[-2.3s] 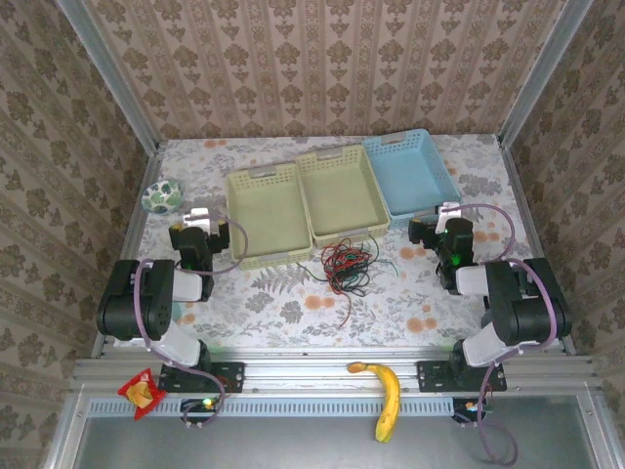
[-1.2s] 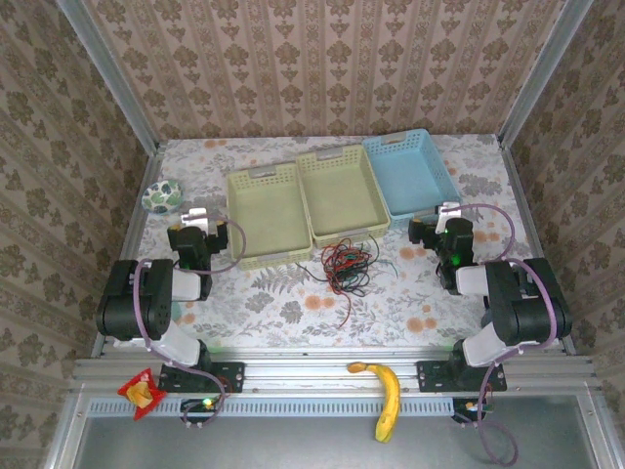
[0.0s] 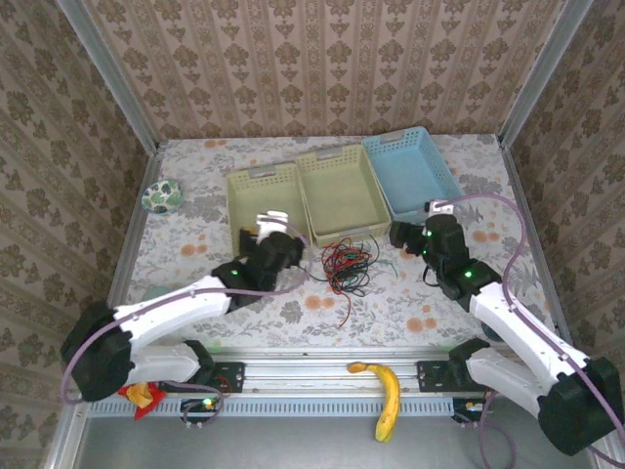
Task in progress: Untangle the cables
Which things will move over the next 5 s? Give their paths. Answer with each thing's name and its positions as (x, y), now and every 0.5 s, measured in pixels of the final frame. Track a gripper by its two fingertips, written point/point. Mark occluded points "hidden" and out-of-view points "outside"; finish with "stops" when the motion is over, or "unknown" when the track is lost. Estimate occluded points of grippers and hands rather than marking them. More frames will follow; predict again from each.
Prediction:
short black cable: (359, 260) (359, 260) (361, 258) (368, 251) (386, 233) (418, 192) (453, 156) (408, 177) (363, 198) (335, 210) (334, 211)
robot's left gripper: (254, 228)/(292, 233) (303, 240)/(337, 253) (326, 244)/(357, 261) (330, 252)/(353, 266) (329, 254)/(349, 265) (329, 258)/(346, 268) (325, 262)/(338, 269) (321, 261)/(337, 269) (299, 241)/(333, 252) (274, 242)/(311, 244) (276, 241)/(313, 244)
robot's right gripper: (400, 223)/(431, 227) (370, 248)/(397, 246) (377, 245)/(377, 245) (392, 224)/(392, 224) (422, 194)/(422, 194) (465, 150)/(465, 150) (516, 119)/(516, 119) (457, 72)/(457, 72) (372, 117)/(372, 117) (354, 196)/(354, 196) (351, 195)/(368, 196)

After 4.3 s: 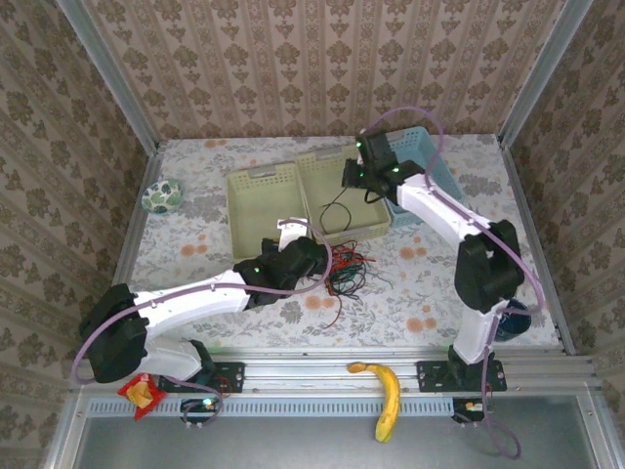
robot's left gripper: (280, 240)/(317, 244) (274, 241)/(311, 244) (289, 239)/(325, 246) (311, 246)/(342, 260) (316, 253)/(344, 267) (321, 256)/(344, 268) (325, 261)/(342, 271) (330, 265)/(337, 270) stops
robot's right gripper: (352, 172)/(352, 172) (351, 202)/(361, 202) (364, 188)/(382, 190) (363, 261)/(376, 261) (359, 273)/(367, 272) (362, 280)/(369, 280) (360, 282)/(367, 282) (360, 280)/(371, 280) (366, 282)/(378, 281) stops

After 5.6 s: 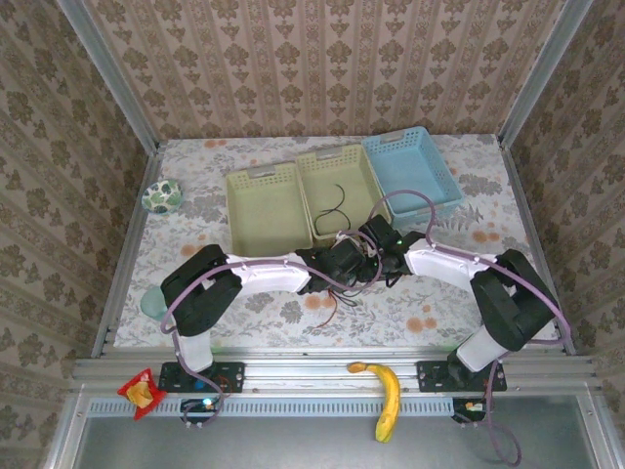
long black cable: (349, 278) (349, 278) (356, 279) (359, 279) (359, 279) (359, 279) (360, 277) (366, 265) (383, 244) (395, 224) (422, 191)
robot's left gripper: (333, 267)/(336, 269) (333, 267)/(336, 269) (339, 265)/(341, 267) (336, 268)/(338, 269) (337, 268)/(338, 269) (337, 269)/(339, 270) (337, 269)/(339, 270) (338, 270)/(347, 275) (338, 271)/(348, 277) (339, 272)/(348, 278) (337, 271)/(352, 281)
robot's right gripper: (362, 274)/(373, 272) (370, 276)/(376, 275) (390, 258)/(390, 258) (452, 211)/(452, 211) (367, 280)/(379, 277) (354, 293)/(364, 290) (358, 293)/(358, 293) (381, 232)/(381, 232) (431, 168)/(431, 168) (476, 110)/(476, 110) (545, 33)/(545, 33)

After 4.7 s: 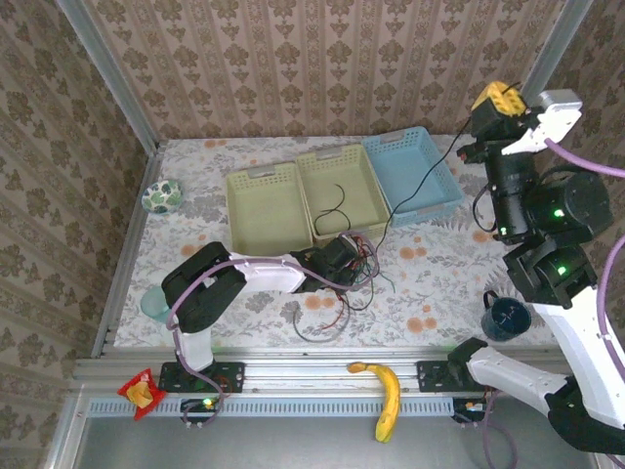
long black cable: (398, 217) (437, 174) (414, 193) (390, 212) (371, 227) (369, 250) (369, 256) (369, 256) (371, 253) (364, 242) (355, 219)
black cable: (353, 269) (352, 269) (347, 269) (343, 269) (339, 269) (336, 280) (337, 286) stops
red cables: (350, 269) (347, 268) (340, 269) (333, 271) (326, 271) (320, 283) (320, 288) stops
green cables: (361, 269) (361, 270) (354, 275) (346, 279) (339, 282) (335, 283) (334, 285) stops
robot's left gripper: (338, 272)/(348, 278) (337, 271)/(356, 283) (329, 271)/(357, 289) (315, 238)/(344, 258) (316, 233)/(343, 253) (304, 285)/(330, 303) (285, 270)/(311, 298) (316, 246)/(340, 274) (356, 244)/(372, 260) (358, 238)/(358, 239) (343, 166)/(344, 166)
robot's right gripper: (493, 85)/(493, 85) outside outside (380, 116)/(380, 116) (382, 132)/(382, 132) (373, 143)/(373, 143) (384, 146)/(384, 146) (393, 146)/(393, 146) (400, 139)/(400, 139) (403, 145)/(411, 144) (373, 233)/(392, 227)

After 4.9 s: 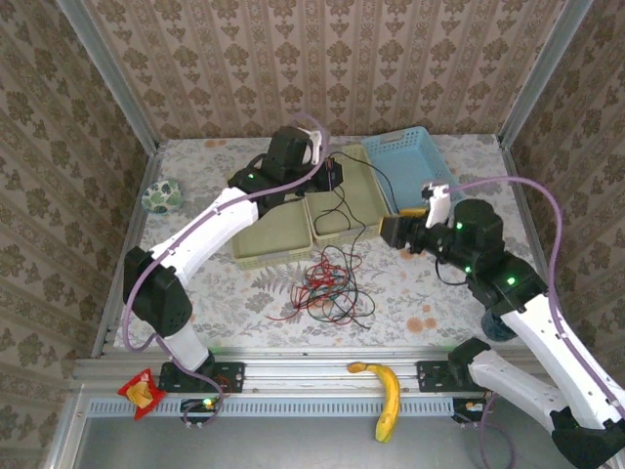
long black cable: (355, 223) (355, 204) (351, 185) (312, 173) (232, 187) (266, 171) (332, 177) (368, 151) (355, 124) (345, 154) (349, 169)
black cable: (341, 290) (341, 290) (341, 288) (348, 279) (356, 278) stops
red cables: (322, 289) (321, 290) (320, 290) (332, 280) (340, 278) stops
robot's left gripper: (342, 174)/(342, 174) (348, 136)/(349, 136) (343, 119)/(344, 119) (248, 106)/(249, 106) (184, 112)/(185, 112) (222, 49)/(223, 48) (327, 63)/(327, 63) (339, 134)/(339, 133) (335, 13)/(336, 13) (345, 66)/(345, 66) (336, 122)/(337, 122)
robot's right gripper: (381, 218)/(400, 213) (333, 287)/(348, 275) (329, 293)/(343, 283) (357, 282)/(375, 276) (386, 273)/(405, 276) (383, 260)/(401, 265) (391, 251)/(409, 257) (397, 253)/(416, 258) (405, 242)/(424, 248) stops

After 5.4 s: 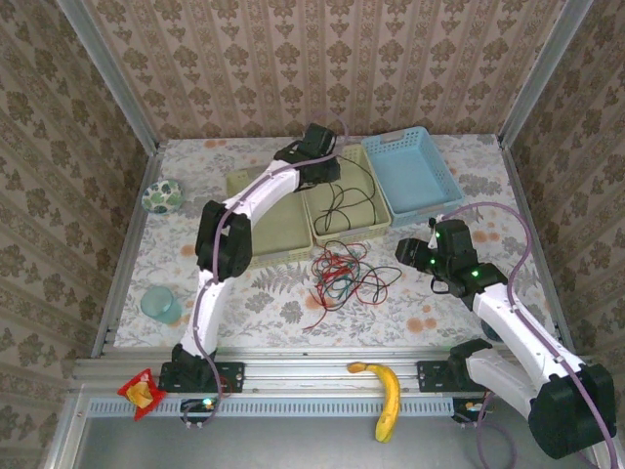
black cable: (355, 278) (355, 278) (355, 278) (355, 278) (358, 279) (369, 270) (394, 247) (418, 223) (442, 202) (454, 184) (461, 174)
red cables: (341, 278) (341, 278) (341, 278) (341, 278) (341, 279) (345, 280) (356, 277) (366, 275) (369, 277) stops
green cables: (340, 281) (340, 281) (340, 281) (340, 281) (340, 281) (344, 280) (353, 278) (363, 275) (367, 279) (365, 282) (364, 284)
robot's left gripper: (328, 172)/(333, 171) (310, 153)/(345, 152) (319, 245)/(351, 260) (317, 249)/(346, 264) (321, 255)/(348, 270) (324, 260)/(346, 273) (325, 265)/(345, 278) (322, 273)/(341, 285) stops
robot's right gripper: (401, 247)/(420, 253) (382, 262)/(402, 263) (373, 285)/(392, 281) (379, 284)/(388, 282) (390, 275)/(409, 275) (401, 267)/(401, 267) (432, 189)/(432, 189) (471, 171)/(471, 171) (544, 156)/(544, 156) (547, 133)/(547, 133) (566, 76)/(566, 76)

